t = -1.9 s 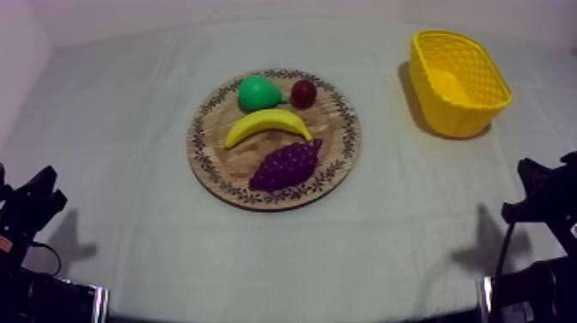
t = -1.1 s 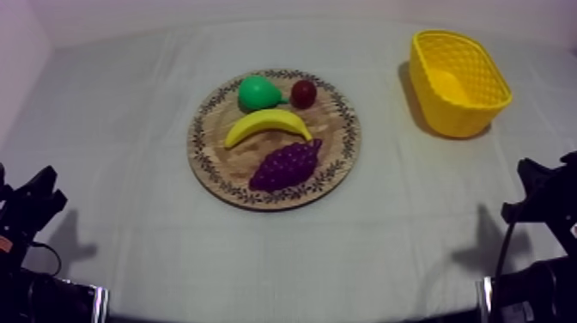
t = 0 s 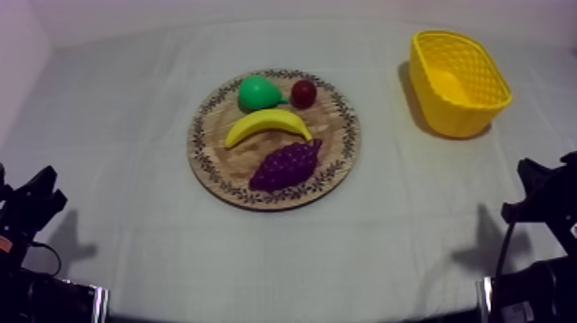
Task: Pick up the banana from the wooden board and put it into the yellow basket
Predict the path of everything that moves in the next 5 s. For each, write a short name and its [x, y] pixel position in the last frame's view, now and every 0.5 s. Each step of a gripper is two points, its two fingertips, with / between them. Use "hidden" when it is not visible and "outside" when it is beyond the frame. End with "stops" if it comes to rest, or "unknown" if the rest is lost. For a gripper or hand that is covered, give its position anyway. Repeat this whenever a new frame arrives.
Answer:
robot's right gripper: [522, 164]/[523, 164] [522, 164]/[523, 164] [522, 164]/[523, 164] [522, 165]/[523, 165] [549, 114]/[550, 114] [562, 7]/[563, 7] outside outside [300, 25]/[301, 24] [304, 31]/[304, 31] [288, 26]/[291, 22]

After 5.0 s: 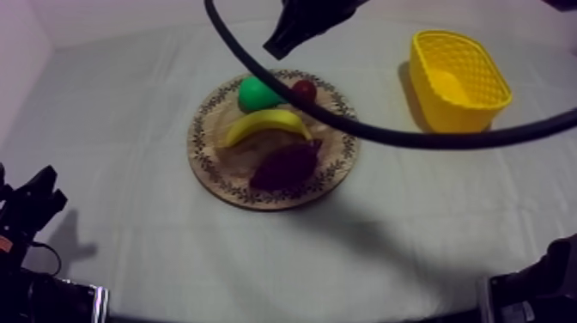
robot's right gripper: [288, 26]/[291, 22] [270, 15]/[273, 9] [277, 45]/[278, 38] [271, 37]/[273, 29] [267, 65]/[278, 5] [268, 79]/[277, 19] [260, 111]/[266, 59] [263, 135]/[267, 89] [263, 142]/[266, 100] [260, 141]/[262, 105] [261, 132]/[261, 112]

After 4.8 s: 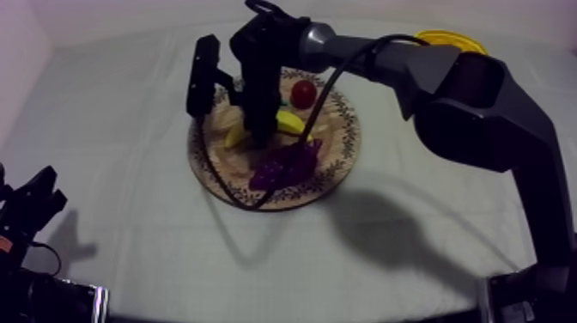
yellow banana: [268, 123] [270, 101] [279, 68] [337, 17] [411, 2] [445, 16] [451, 39] [457, 63] [458, 84] [456, 89] [456, 89]
robot's right gripper: [260, 136]/[261, 110] [259, 126]/[260, 107] [272, 76]/[275, 55] [322, 11]/outside outside outside [464, 35]/[481, 33] [461, 49]/[491, 46] [483, 33]/[500, 33] [514, 45]/[515, 45] [509, 140]/[510, 140]

